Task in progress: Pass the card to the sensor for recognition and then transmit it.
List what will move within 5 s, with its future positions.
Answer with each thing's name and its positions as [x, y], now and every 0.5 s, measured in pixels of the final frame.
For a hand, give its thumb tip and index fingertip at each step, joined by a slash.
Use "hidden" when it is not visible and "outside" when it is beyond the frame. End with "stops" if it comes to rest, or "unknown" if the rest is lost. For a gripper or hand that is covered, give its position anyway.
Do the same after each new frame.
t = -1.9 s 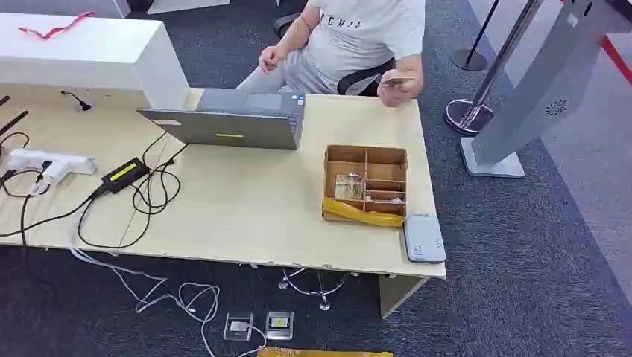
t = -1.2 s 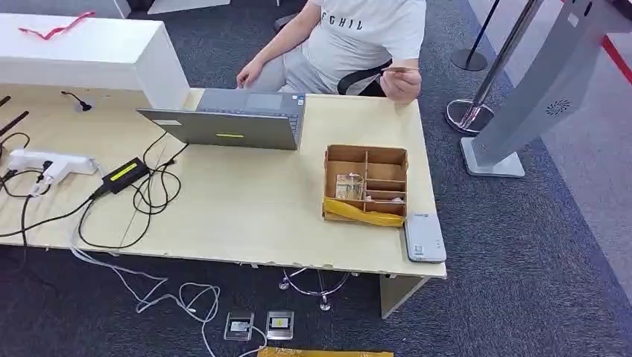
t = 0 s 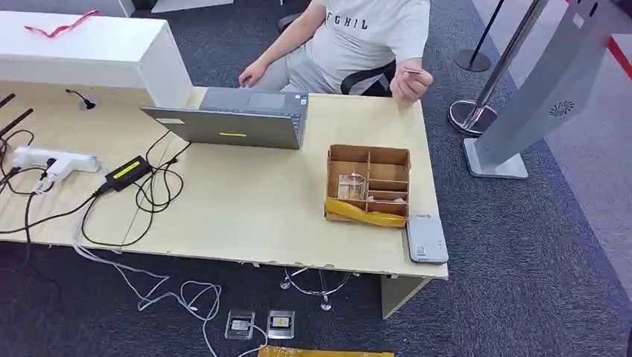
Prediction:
yellow card: [413, 71] [430, 93] [446, 127] [444, 160] [445, 161] [446, 169] [441, 201] [439, 220] [439, 231] [443, 223] [448, 203]
robot hand: outside outside [460, 147]/[485, 108] [441, 169]/[456, 128] [441, 170]/[448, 147] [440, 177]/[444, 161] [435, 208]/[437, 195] [433, 227]/[435, 215] [434, 238]/[436, 225] [437, 230]/[439, 217] [442, 209]/[444, 197]
human hand on the right: [413, 69]/[403, 76] [426, 87]/[429, 94] [441, 117]/[452, 123] [440, 150]/[452, 154] [431, 155]/[444, 159] [457, 121]/[461, 131] [357, 89]/[357, 95] [316, 80]/[314, 84] [313, 86]/[311, 90] stops

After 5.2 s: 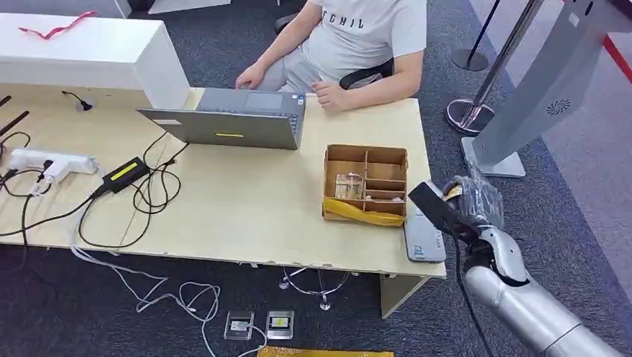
yellow card: [450, 194] [457, 112] [427, 113] [398, 114] [351, 90] [334, 91] [335, 109] [337, 121] [340, 125] [348, 121] [354, 115]
robot hand: [444, 201]/[446, 188] [450, 121]/[452, 105] [423, 125]/[424, 105] [414, 139]/[418, 107] [411, 148]/[424, 100] [410, 162]/[426, 110] [411, 182]/[424, 131] [408, 198]/[421, 149] [400, 209]/[413, 161] [388, 214]/[399, 165] [376, 214]/[387, 167]
human hand on the left: [250, 87]/[239, 90] [251, 86]/[240, 89] [251, 86]/[241, 89] [251, 86]/[240, 89] [250, 86]/[240, 90] [255, 87]/[246, 91] [265, 90]/[256, 94] [275, 92]/[266, 96] [285, 92]/[276, 98] [299, 93]/[291, 99] [301, 93]/[294, 100]
human hand on the right: [315, 84]/[312, 88] [377, 78]/[381, 86] [403, 93]/[412, 103] [389, 109]/[388, 118] [352, 88]/[349, 97] [337, 88]/[334, 97] [335, 102]/[334, 111] [334, 112]/[335, 121] [335, 114]/[339, 124] [345, 111]/[348, 122] [355, 104]/[356, 119]

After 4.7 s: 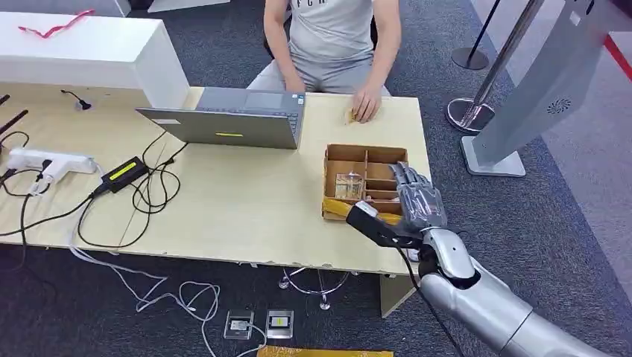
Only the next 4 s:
robot hand: [380, 214]/[391, 166] [373, 214]/[384, 169] [375, 213]/[383, 183] [372, 205]/[376, 184] [364, 193]/[366, 175] [355, 168]/[355, 153] [349, 143]/[348, 131] [352, 149]/[351, 138] [354, 152]/[352, 140]
human hand on the left: [303, 93]/[296, 100] [299, 93]/[292, 100] [289, 93]/[282, 100] stops
human hand on the right: [354, 108]/[355, 119] [355, 101]/[357, 118] [354, 107]/[357, 120] [354, 109]/[357, 120] [354, 109]/[357, 120] [354, 105]/[359, 118] [354, 98]/[361, 115] [351, 106]/[352, 121] [353, 115]/[342, 130]

